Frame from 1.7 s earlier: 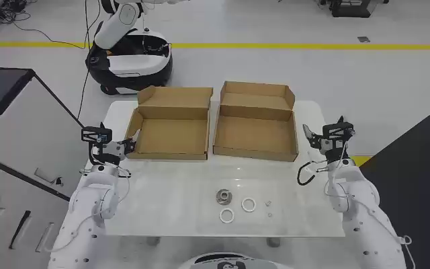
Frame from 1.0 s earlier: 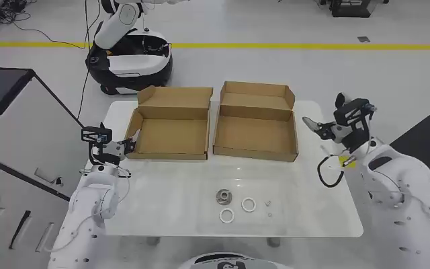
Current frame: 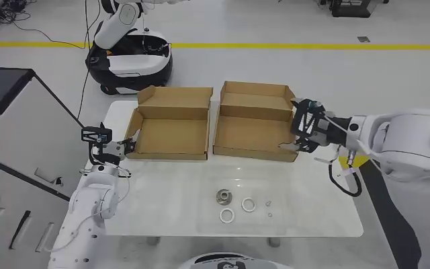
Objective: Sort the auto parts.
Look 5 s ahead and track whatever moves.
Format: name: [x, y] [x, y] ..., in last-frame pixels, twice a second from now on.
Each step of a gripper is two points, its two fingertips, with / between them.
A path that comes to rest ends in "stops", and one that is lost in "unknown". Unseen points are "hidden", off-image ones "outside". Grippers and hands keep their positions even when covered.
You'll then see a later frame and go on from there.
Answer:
robot's right gripper: [278, 150]/[294, 100] [275, 188]/[278, 137] [281, 205]/[280, 156] [280, 214]/[275, 168] [275, 212]/[270, 169] [271, 217]/[267, 175] [268, 219]/[267, 185] [267, 212]/[267, 190] [268, 210]/[268, 191] [269, 207]/[269, 192] [269, 201]/[269, 201]

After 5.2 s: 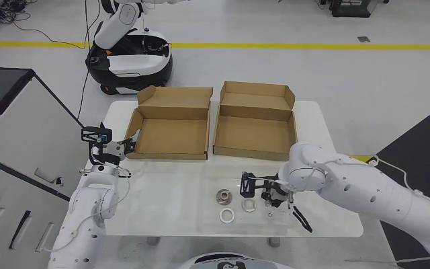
small silver bolt: [267, 203] [264, 196] [264, 186] [268, 169] [269, 167] [265, 173] [264, 175] [264, 175] [265, 170] [285, 150] [320, 141]
robot's right gripper: [268, 201]/[268, 200] [265, 192]/[265, 192] [266, 181]/[266, 180] [272, 162]/[272, 162] [272, 161]/[272, 160] [267, 168]/[267, 167] [267, 170]/[266, 169] [267, 170]/[266, 169] [265, 167]/[265, 167] [284, 142]/[284, 141] [309, 137]/[308, 137]

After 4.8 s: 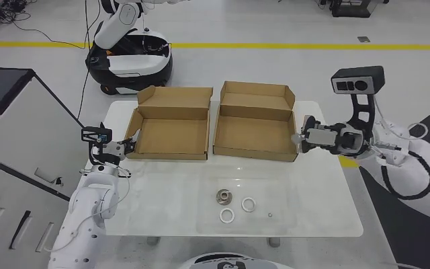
small silver bolt: [297, 139] [355, 145] [366, 145] [365, 145] [296, 151] [302, 145] [306, 142] [319, 145] [329, 145] [294, 126] [269, 105]
robot's right gripper: [297, 136]/[296, 136] [352, 137]/[351, 137] [360, 141]/[358, 141] [354, 144]/[352, 144] [295, 150]/[293, 150] [323, 141]/[322, 141] [297, 142]/[296, 142] [319, 143]/[317, 143] [322, 145]/[321, 145] [280, 125]/[280, 125] [272, 117]/[272, 118]

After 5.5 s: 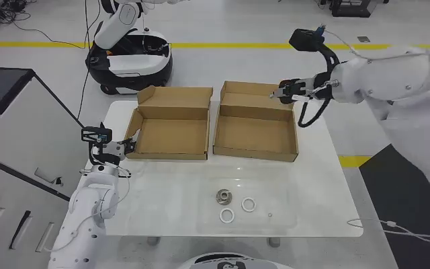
small silver bolt: [272, 95] [265, 99] [261, 115] [262, 125] [265, 130] [271, 135] [273, 137] stops
robot's right gripper: [277, 95]/[277, 95] [269, 98]/[270, 98] [263, 117]/[263, 117] [266, 124]/[267, 124] [265, 131]/[265, 131] [271, 132]/[271, 132] [274, 137]/[274, 137] [272, 138]/[277, 139] [259, 127]/[292, 130] [246, 117]/[284, 114] [251, 140]/[289, 129]

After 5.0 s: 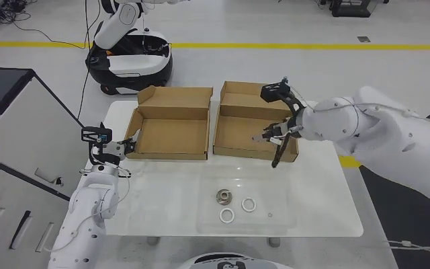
robot's right gripper: [251, 140]/[289, 129] [258, 166]/[294, 143] [258, 173]/[290, 145] [277, 208]/[292, 161] [280, 222]/[292, 175] [272, 224]/[285, 181] [266, 220]/[276, 196] [267, 223]/[277, 204] [269, 224]/[278, 208] [270, 224]/[277, 211] [270, 224]/[277, 213]

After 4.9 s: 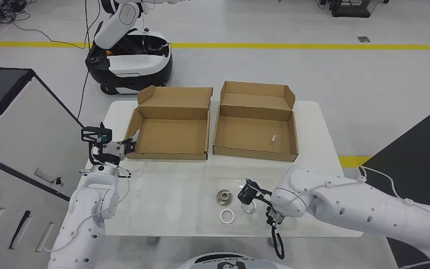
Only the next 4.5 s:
small silver nut: hidden hidden hidden [268, 208] [273, 196] [280, 185] [288, 174] [289, 168] [289, 163] [289, 158]
robot's right gripper: [270, 224]/[277, 213] [272, 220]/[275, 216] [274, 216]/[275, 216] [273, 207]/[274, 207] [280, 196]/[280, 195] [286, 185]/[286, 185] [295, 173]/[295, 173] [287, 164]/[287, 164] [286, 159]/[286, 158] [288, 160]/[287, 159]

